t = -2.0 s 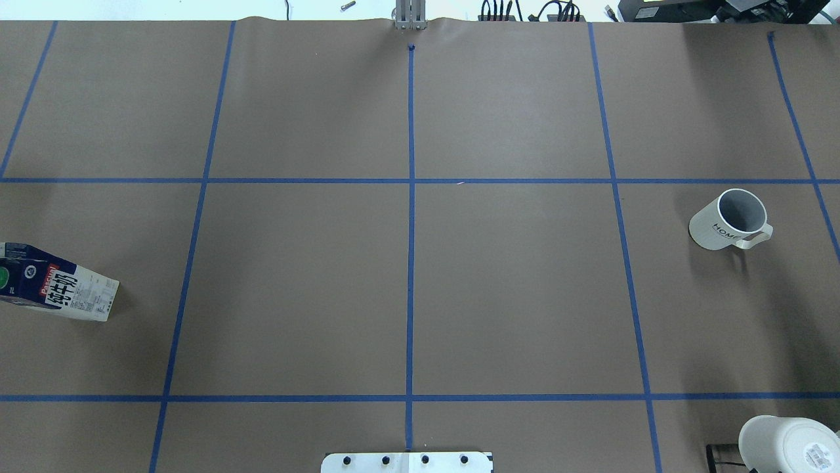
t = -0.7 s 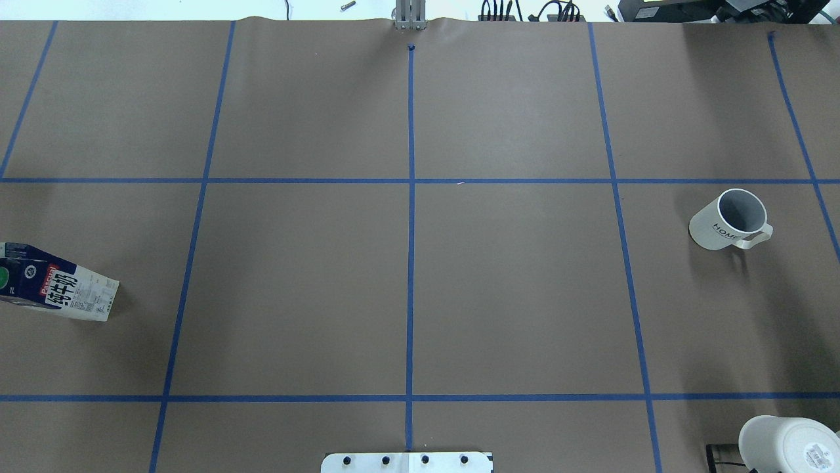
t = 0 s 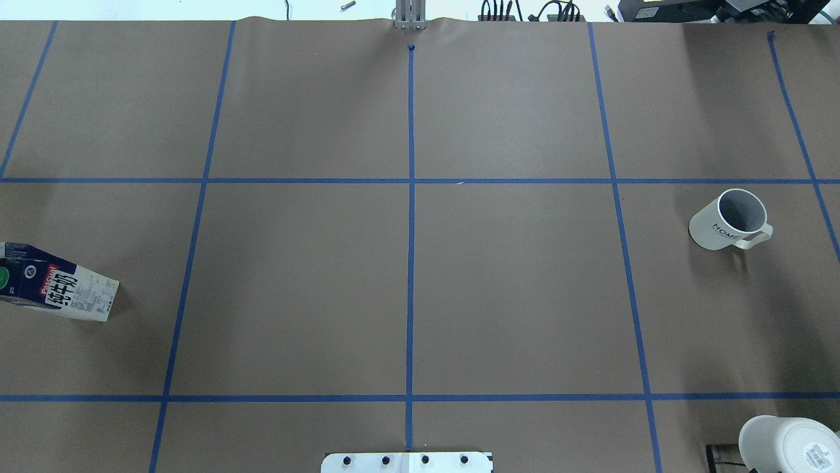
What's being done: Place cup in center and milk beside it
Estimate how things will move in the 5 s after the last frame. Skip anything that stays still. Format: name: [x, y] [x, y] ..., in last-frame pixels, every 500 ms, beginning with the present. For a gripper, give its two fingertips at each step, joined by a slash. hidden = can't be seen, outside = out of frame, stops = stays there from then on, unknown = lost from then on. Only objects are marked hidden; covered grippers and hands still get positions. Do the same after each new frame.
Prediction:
white mug with lettering: [730, 219] [730, 219] [730, 219] [730, 219] [730, 219] [728, 219] [708, 212] [590, 214] [473, 215] [446, 223] [426, 229]
robot's right gripper: outside [811, 187]/outside [778, 198]/[823, 184] [756, 203]/[799, 188] [741, 204]/[782, 190] [742, 208]/[773, 197] [733, 199]/[735, 198] [619, 202]/[621, 201] [498, 206]/[500, 206] [458, 216]/[461, 216] [449, 224]/[451, 224]

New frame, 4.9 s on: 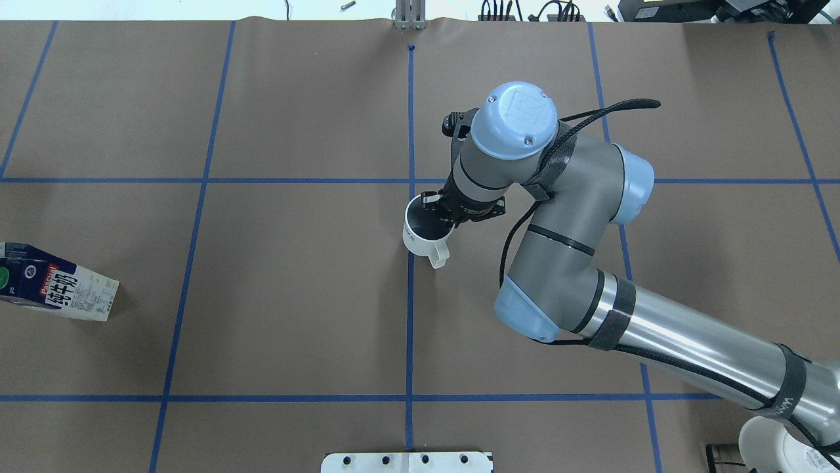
white mug with lettering: [428, 229] [420, 231] [415, 231] stops
robot's left gripper: outside outside outside outside outside outside outside/[27, 217] outside/[15, 240] outside/[18, 248] outside/[28, 246] outside/[33, 244]
robot's right gripper: [451, 222]/[453, 222] [443, 226]/[445, 226] [437, 226]/[439, 226] [409, 218]/[439, 219] [436, 191]/[489, 197] [510, 178]/[563, 181] [528, 180]/[580, 182] [538, 184]/[590, 186] [587, 183]/[638, 179] [607, 185]/[658, 179] [608, 186]/[659, 181]

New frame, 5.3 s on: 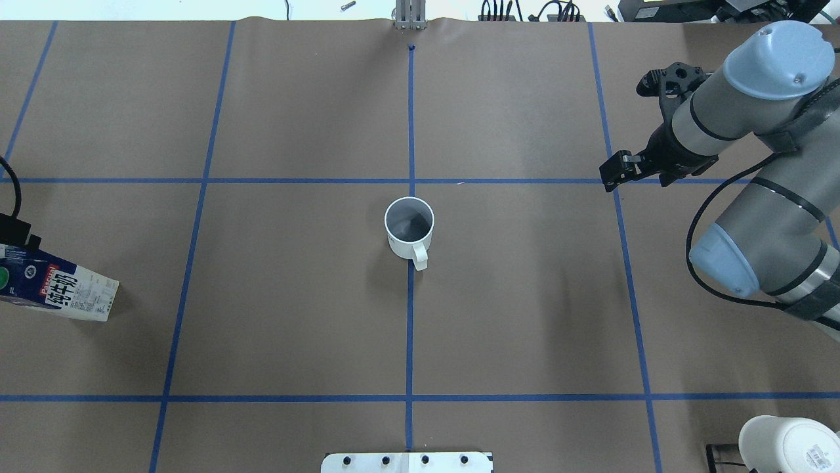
blue and white milk carton: [55, 282] [55, 282] [55, 282] [55, 282] [58, 281] [79, 260] [144, 228] [224, 209] [304, 190] [342, 186] [351, 187]
robot's left gripper: outside/[37, 245] outside/[40, 247] outside/[50, 258] outside/[48, 263] outside/[42, 261] [20, 239]/[63, 240] [121, 176]/[167, 169] [231, 163]/[276, 155] [292, 157]/[336, 150] [318, 162]/[360, 155] [327, 162]/[368, 155]
robot's right gripper: [608, 186]/[659, 181] [608, 186]/[659, 181] [607, 185]/[658, 181] [606, 184]/[657, 180] [608, 183]/[659, 179] [650, 171]/[702, 167] [760, 171]/[812, 162] [834, 192]/outside outside stops

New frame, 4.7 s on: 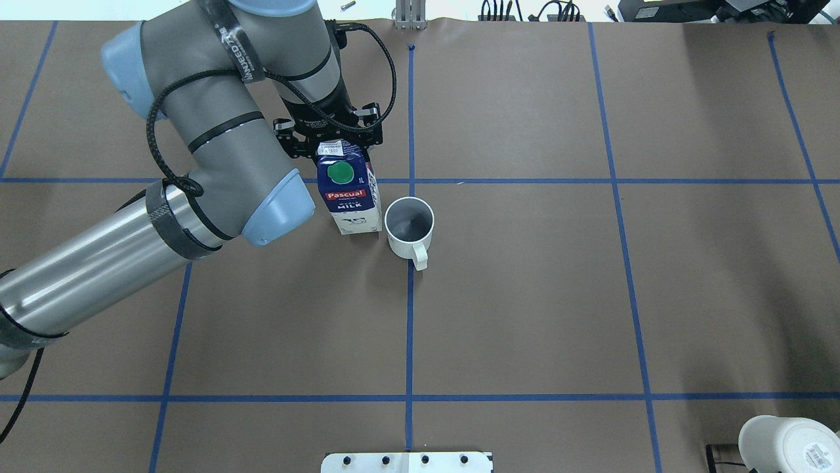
robot's left gripper: [324, 162]/[365, 156] [327, 161]/[370, 155] [319, 156]/[376, 147] [236, 132]/[296, 124] [71, 129]/[131, 140] outside/[24, 166] outside outside outside outside outside

